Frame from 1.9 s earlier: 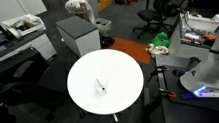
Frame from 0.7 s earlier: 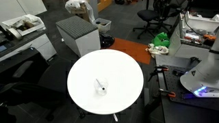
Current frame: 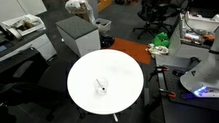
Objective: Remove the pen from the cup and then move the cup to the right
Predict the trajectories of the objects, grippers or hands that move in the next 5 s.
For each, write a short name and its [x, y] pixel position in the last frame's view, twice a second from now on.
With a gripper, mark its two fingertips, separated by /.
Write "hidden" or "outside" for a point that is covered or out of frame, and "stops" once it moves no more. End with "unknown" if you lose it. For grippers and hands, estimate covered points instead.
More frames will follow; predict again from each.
gripper: [142, 14]/[146, 25] [137, 16]/[141, 27] [135, 23]/[137, 36] [127, 36]/[127, 49] [117, 40]/[113, 52] [111, 42]/[104, 54] [107, 47]/[99, 59] [107, 46]/[99, 58] [105, 47]/[96, 59] [100, 54]/[91, 65] [99, 61]/[91, 73]

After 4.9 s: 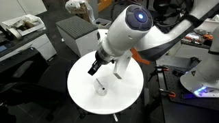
gripper: [99, 60]/[91, 71] [103, 67]/[95, 80] [106, 72]/[99, 84] [106, 74]/[101, 84] [105, 75]/[99, 85] [103, 77]/[98, 85] [102, 80]/[97, 86] [102, 80]/[98, 86] [102, 80]/[98, 85] [102, 79]/[98, 85] [100, 79]/[97, 84]

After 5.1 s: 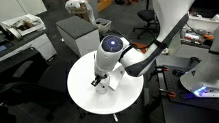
gray marker pen with black cap: [100, 84] [99, 84] [99, 83] [99, 78] [100, 70] [104, 62] [107, 59] [107, 64] [107, 71] [109, 74] [110, 73]
gripper: [99, 79]/[96, 83] [97, 81]/[96, 82] [97, 80]/[96, 81] [96, 73]/[95, 74] [97, 65]/[96, 66] [101, 56]/[100, 57] [106, 52]/[105, 53] [105, 57]/[104, 57] [106, 65]/[104, 66] [105, 65]/[104, 66] [108, 62]/[101, 66]

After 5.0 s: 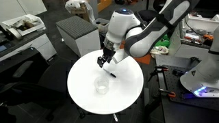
gripper: [108, 62]/[101, 66] [107, 60]/[99, 67] [105, 63]/[97, 71] [106, 68]/[98, 78] [109, 69]/[102, 79] [110, 69]/[103, 78] [110, 70]/[103, 79] [110, 71]/[103, 80] [109, 72]/[101, 81] [106, 75]/[102, 80] [102, 77]/[102, 77]

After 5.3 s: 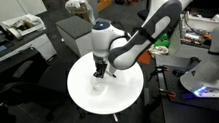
clear plastic cup: [98, 82] [96, 80] [95, 71] [100, 58] [104, 51] [106, 44] [105, 38] [108, 36] [111, 41] [111, 46] [111, 50]
gripper: [102, 77]/[101, 77] [100, 74]/[99, 75] [99, 64]/[99, 64] [104, 53]/[104, 53] [110, 46]/[109, 47] [111, 41]/[110, 41] [110, 35]/[110, 35] [112, 32]/[112, 32] [115, 36]/[114, 36] [116, 42]/[115, 42] [115, 45]/[115, 45]

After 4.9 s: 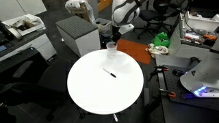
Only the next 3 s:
gripper: [115, 45]/[115, 45] [114, 47]/[114, 47] [114, 45]/[111, 48] [114, 40]/[108, 45] [110, 31]/[104, 36] [103, 29]/[97, 36] [99, 32]/[94, 39]

